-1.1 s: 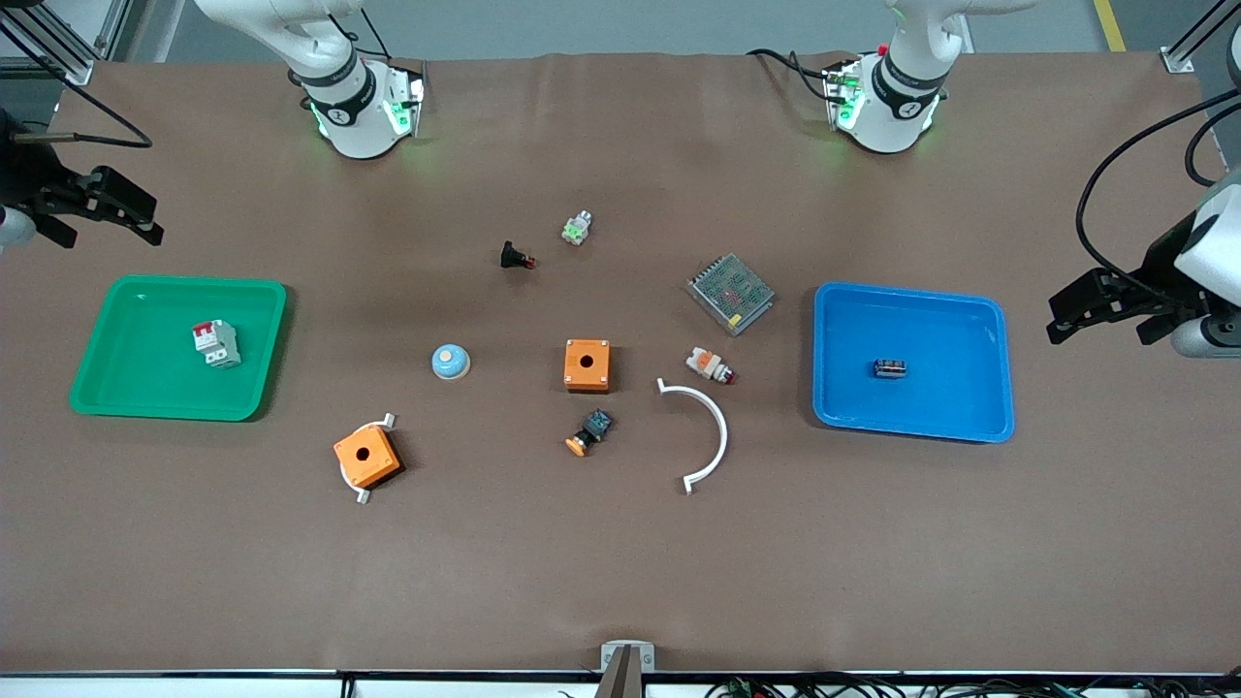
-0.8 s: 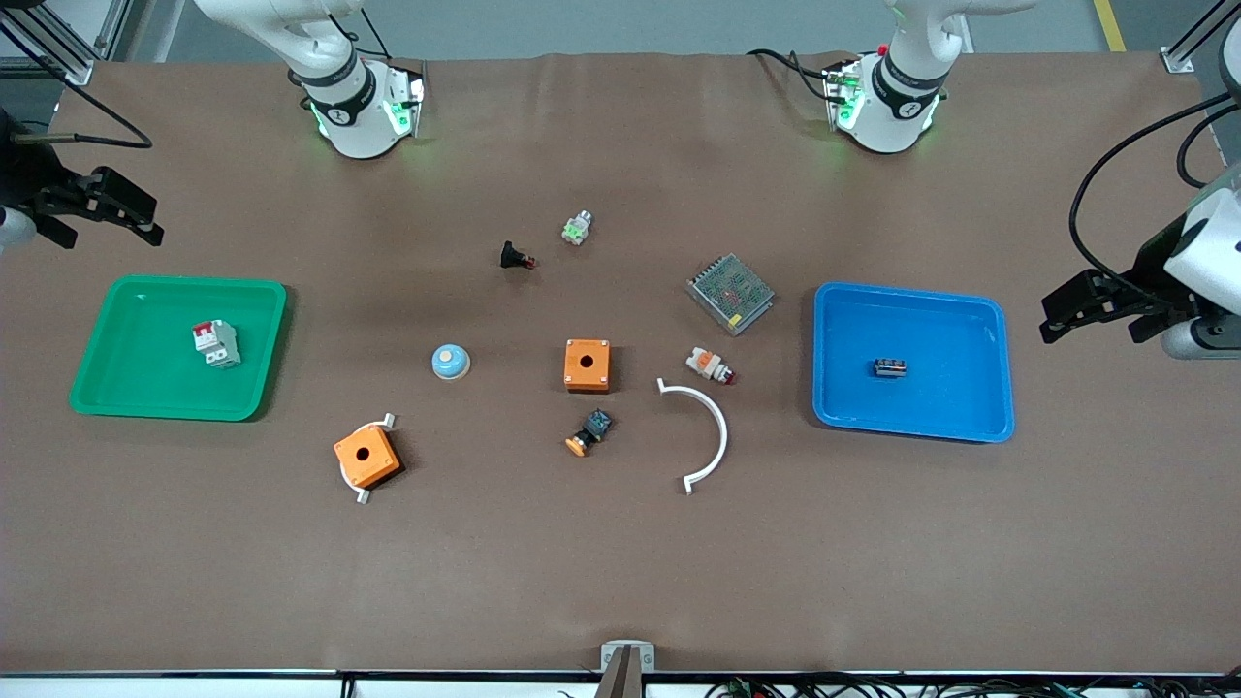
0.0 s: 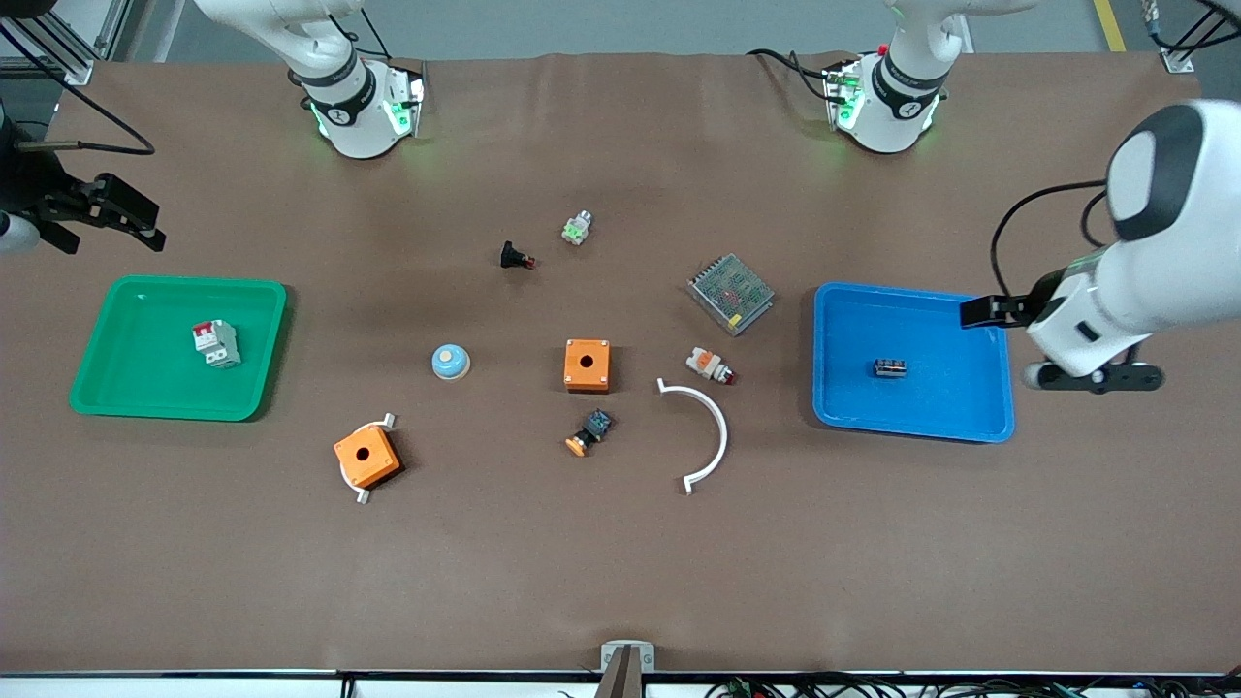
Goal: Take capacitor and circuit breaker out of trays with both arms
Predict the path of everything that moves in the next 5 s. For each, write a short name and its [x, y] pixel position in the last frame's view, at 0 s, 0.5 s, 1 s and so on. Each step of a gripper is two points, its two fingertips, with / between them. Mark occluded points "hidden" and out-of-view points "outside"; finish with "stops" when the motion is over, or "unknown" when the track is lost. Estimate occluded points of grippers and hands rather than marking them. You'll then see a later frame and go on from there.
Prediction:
black cylindrical capacitor: [890, 368] [890, 368] [890, 368] [890, 368] [888, 371] [850, 392] [769, 414] [678, 429] [648, 440] [657, 453] [657, 454]
white and red circuit breaker: [217, 343] [217, 343] [217, 343] [217, 343] [217, 343] [217, 343] [211, 343] [200, 343] [247, 344] [367, 347] [454, 343]
robot's left gripper: [966, 323]/[1033, 323] [915, 333]/[973, 336] [880, 352]/[931, 357] [864, 359]/[912, 365] [875, 360]/[901, 364] [862, 395]/[890, 397] [746, 416]/[773, 409] [651, 438]/[675, 427] [636, 452]/[665, 437] [664, 473]/[704, 453] [814, 464]/[862, 447]
robot's right gripper: [80, 247]/[160, 244] [51, 273]/[131, 266] [69, 315]/[138, 299] [131, 339]/[186, 318] [174, 353]/[220, 332] [186, 349]/[229, 331] [192, 350]/[227, 336] [200, 345]/[219, 337] [202, 349]/[224, 343] [352, 346]/[376, 345] [457, 359]/[479, 359]

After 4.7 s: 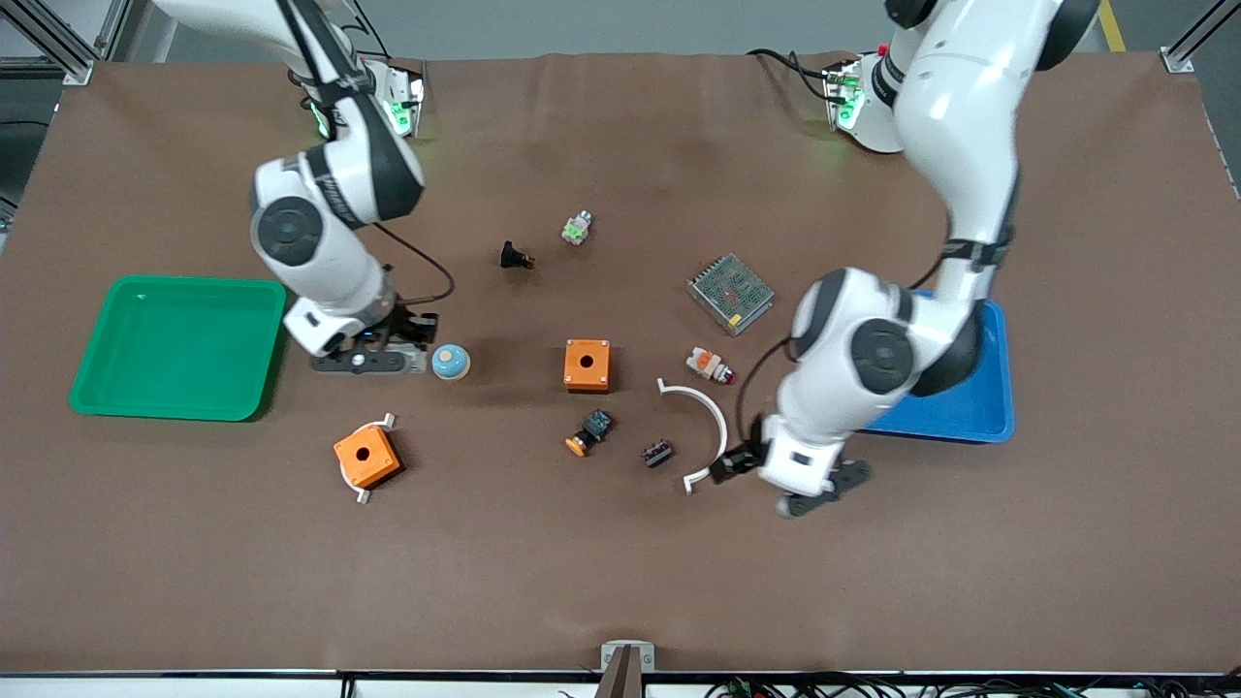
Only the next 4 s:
white and red circuit breaker: [409, 347] [483, 340] [545, 334] stops
robot's left gripper: [721, 477]/[764, 457] [863, 449]/[916, 437] [969, 416]/[1042, 409] [1035, 365]/[1108, 359] [1087, 309]/[1166, 300] [1115, 287]/[1202, 288] stops
robot's right gripper: [401, 346]/[424, 346] [488, 357]/[509, 358] [530, 332]/[550, 333] [525, 332]/[547, 334] [509, 332]/[558, 335] [473, 304]/[531, 311] [379, 275]/[448, 284] [205, 258]/[280, 265] [111, 267]/[188, 271]

